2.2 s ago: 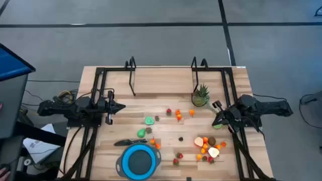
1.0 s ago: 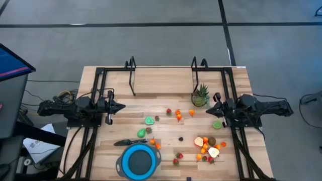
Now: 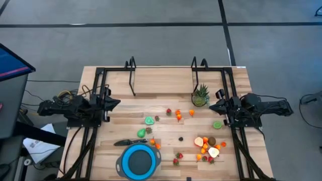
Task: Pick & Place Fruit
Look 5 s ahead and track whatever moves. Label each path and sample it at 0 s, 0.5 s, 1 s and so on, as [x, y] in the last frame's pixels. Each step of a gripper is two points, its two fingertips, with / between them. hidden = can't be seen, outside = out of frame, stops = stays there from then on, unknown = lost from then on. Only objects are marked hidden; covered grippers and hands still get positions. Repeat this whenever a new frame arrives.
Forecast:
robot's left gripper: [121, 101]/[121, 101] [129, 107]/[129, 107] [140, 123]/[139, 123] [144, 131]/[144, 131] [146, 140]/[146, 140] [148, 155]/[148, 155] [143, 165]/[143, 165] [140, 167]/[140, 167] [137, 170]/[137, 170] [134, 164]/[134, 164] [132, 171]/[132, 171]

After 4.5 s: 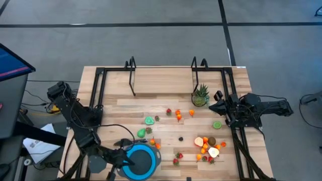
blue and gray colander: [138, 161] [138, 161] [138, 161] [138, 161] [138, 161] [138, 160] [138, 159] [137, 158] [137, 158] [142, 170] [147, 168]
robot's left gripper: [134, 164]/[134, 164] [132, 171]/[132, 171] outside [133, 180]/[133, 180] [131, 175]/outside [129, 173]/[127, 180] [128, 173]/[127, 179] [129, 176]/[128, 178] [129, 178]/[128, 179] [130, 174]/[130, 174] [135, 168]/[135, 168]

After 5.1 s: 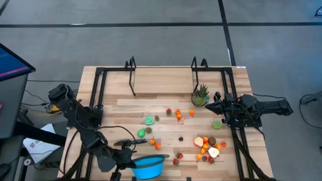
blue and gray colander: [148, 166] [157, 147] [164, 123] [164, 85] [163, 74] [163, 71] [163, 71] [165, 76] stops
robot's left gripper: [136, 167]/[136, 167] [142, 155]/[142, 156] [152, 125]/[152, 126] [155, 94]/[155, 94] [153, 83]/[153, 83] [156, 83]/[156, 84] [157, 82]/[157, 83] [159, 85]/[159, 85] [159, 87]/[159, 87] [159, 86]/[158, 88] [161, 88]/[160, 91]

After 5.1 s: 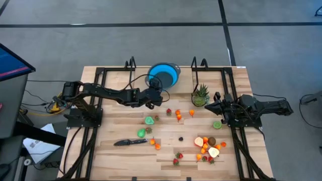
robot's left gripper: [161, 88]/[160, 91] [160, 86]/[160, 90] [157, 85]/[158, 88] [156, 94]/[156, 95] [141, 97]/[141, 98] [138, 114]/[138, 114] [138, 117]/[138, 117] [138, 116]/[138, 116] [138, 116]/[138, 116] [138, 116]/[138, 116] [142, 123]/[142, 123]

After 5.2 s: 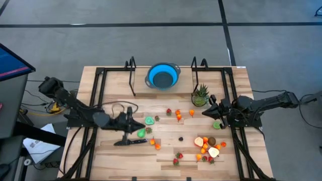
robot's left gripper: [146, 127]/[146, 127] [149, 131]/[149, 131] [146, 135]/[146, 135] [146, 135]/[146, 135] [143, 141]/[143, 141] [136, 136]/[136, 136] [134, 139]/[134, 144] [134, 138]/[135, 145] [133, 139]/[133, 146] [132, 140]/[132, 146] [131, 142]/[131, 144]

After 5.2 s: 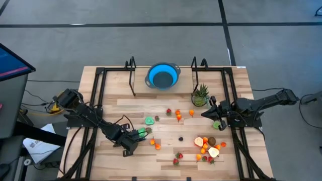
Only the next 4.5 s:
black knife: [129, 142] [129, 145] [131, 143] [133, 142] [138, 139] [140, 135] stops
robot's left gripper: [131, 142]/[131, 145] [132, 144]/[132, 146] [133, 141]/[134, 143] [137, 142]/[137, 144] [140, 138]/[141, 140] [143, 133]/[144, 134] [144, 133]/[145, 134] stops
robot's right gripper: [201, 115]/[201, 115] [202, 115]/[202, 115] [205, 117]/[205, 117] [194, 126]/[194, 126] [170, 132]/[170, 132] [156, 130]/[156, 130] [156, 130]/[156, 129] [156, 131]/[154, 124] [155, 128]/[153, 125] [155, 128]/[154, 126]

